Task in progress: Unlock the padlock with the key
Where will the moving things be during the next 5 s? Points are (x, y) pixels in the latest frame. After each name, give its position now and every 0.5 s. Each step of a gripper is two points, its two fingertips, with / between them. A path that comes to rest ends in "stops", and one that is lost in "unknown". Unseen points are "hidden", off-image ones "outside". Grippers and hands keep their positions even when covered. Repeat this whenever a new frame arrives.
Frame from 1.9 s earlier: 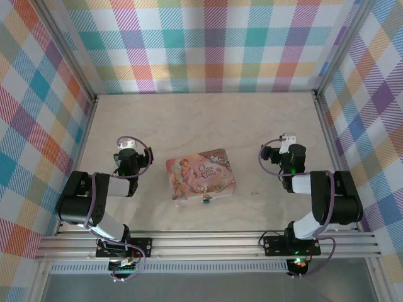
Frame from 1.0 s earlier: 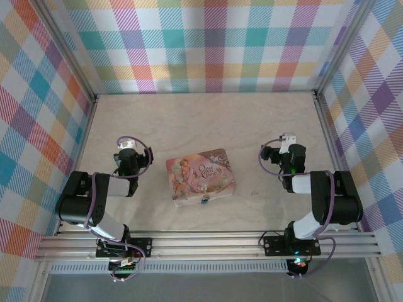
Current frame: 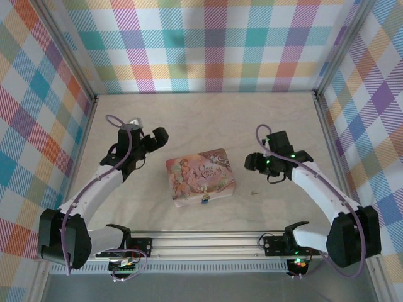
small metal key: (254, 193) (254, 193) (254, 193) hidden hidden hidden (227, 150) (221, 151) (219, 151) (218, 150) (214, 143)
robot's left gripper: (145, 142)/(163, 133) (156, 139)/(174, 131) (157, 139)/(175, 132) (157, 139)/(175, 133) (156, 139)/(175, 133) (163, 134)/(180, 128) (183, 134)/(195, 132) (212, 143)/(218, 144) (218, 146)/(222, 146) (220, 146)/(221, 146) (217, 142)/(217, 142)
robot's right gripper: (248, 164)/(261, 167) (246, 188)/(255, 190) (248, 192)/(254, 193) (251, 193)/(251, 193) (251, 187)/(251, 187) (237, 160)/(237, 160) (228, 156)/(229, 156) (223, 156)/(223, 156) (221, 157)/(221, 156) (220, 154)/(220, 154) (221, 157)/(222, 147)

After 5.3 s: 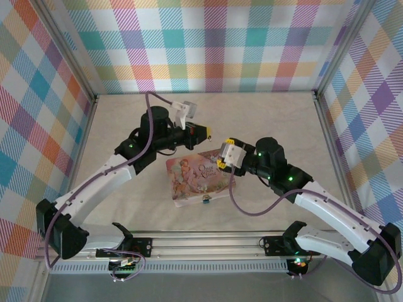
robot's left gripper: (210, 130)/(210, 130) (209, 124)/(209, 124) (211, 125)/(212, 125) (211, 124)/(211, 125) (211, 124)/(211, 124) (211, 124)/(211, 124) (211, 125)/(211, 125) (211, 126)/(211, 126) (208, 127)/(210, 128) (178, 129)/(196, 133) (158, 166)/(179, 160)
robot's right gripper: (219, 159)/(224, 144) (219, 150)/(224, 139) (214, 138)/(215, 132) (212, 137)/(213, 131) (210, 136)/(210, 133) (210, 135)/(210, 132) (210, 134)/(211, 132) (209, 135)/(209, 133) (210, 137)/(211, 136) (218, 143)/(218, 143) (220, 146)/(220, 146)

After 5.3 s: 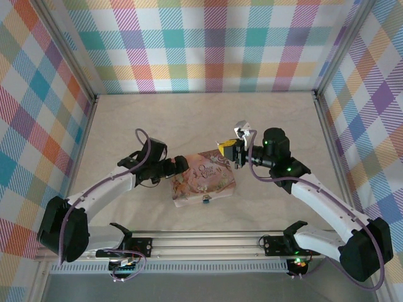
pink illustrated box: (201, 177) (205, 170) (208, 160) (210, 150) stops
small metal key: (217, 143) (218, 143) (219, 145) (219, 151) (218, 152) (215, 152) stops
small blue padlock: (206, 199) (206, 192) (207, 181) (205, 170) (205, 169) (205, 169) hidden hidden hidden hidden hidden
robot's left gripper: (166, 174)/(184, 166) (174, 166)/(188, 161) (182, 146)/(195, 144) (188, 131)/(201, 131) (181, 122)/(200, 124) (170, 131)/(189, 133) (177, 158)/(193, 160) (191, 168)/(205, 170) (195, 170)/(209, 172) (199, 169)/(212, 171) (202, 170)/(211, 172)
robot's right gripper: (220, 146)/(220, 146) (220, 147)/(220, 147) (223, 151)/(223, 151) (222, 155)/(222, 155) (222, 156)/(222, 156) (218, 157)/(218, 157) (213, 150)/(214, 150) (214, 151)/(214, 151) (215, 154)/(215, 154) stops

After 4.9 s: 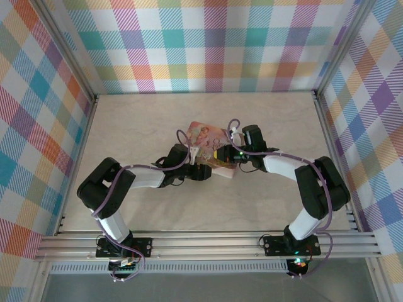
small metal key: (213, 152) (213, 152) (214, 152) (214, 152) (214, 152) (215, 159) (216, 168) (216, 173) (215, 171) stops
robot's left gripper: (202, 170)/(211, 172) (205, 170)/(213, 172) (206, 170)/(212, 171) (207, 171)/(213, 171) (207, 171)/(212, 171) (209, 170)/(213, 170) stops
robot's right gripper: (215, 154)/(215, 154) (215, 155)/(215, 155) (215, 154)/(215, 154) (215, 154)/(215, 154) (216, 154)/(216, 154) (222, 151)/(222, 151) (223, 175)/(223, 175) (219, 177)/(219, 177) (217, 175)/(217, 174) stops

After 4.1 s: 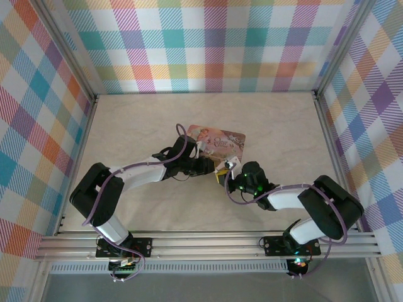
pink illustrated box: (215, 149) (214, 149) (214, 149) (212, 148) (211, 146) (209, 145) stops
robot's left gripper: (210, 169)/(214, 168) (210, 169)/(214, 168) (210, 168)/(214, 166) (209, 167)/(214, 166) (208, 166)/(213, 165) (208, 164)/(212, 163) (209, 166)/(213, 165) (209, 168)/(213, 167) (208, 169)/(214, 168) (202, 167)/(212, 163) (194, 171)/(201, 165)
robot's right gripper: (217, 174)/(217, 174) (217, 174)/(217, 174) (216, 171)/(216, 171) (215, 170)/(215, 170) (212, 167)/(213, 166) (212, 165)/(212, 165) (212, 167)/(212, 167) (212, 169)/(213, 169) stops

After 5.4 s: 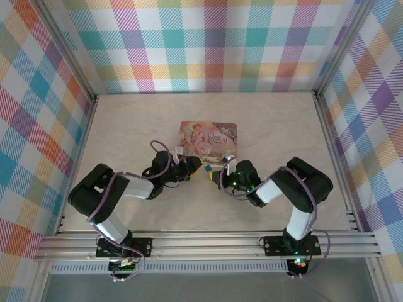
robot's left gripper: (198, 168)/(203, 162) (201, 165)/(205, 160) (201, 165)/(205, 160) (198, 170)/(202, 165) (199, 172)/(202, 166) (201, 169)/(204, 162) (203, 167)/(206, 163) (204, 165)/(205, 163) stops
robot's right gripper: (211, 173)/(211, 173) (209, 172)/(209, 172) (208, 172)/(208, 172) (208, 172)/(208, 172) (207, 172)/(207, 172) (207, 171)/(207, 171) (205, 170)/(205, 170) (205, 169)/(206, 169) (208, 166)/(213, 165) (214, 161)/(223, 153) (212, 170)/(219, 154)

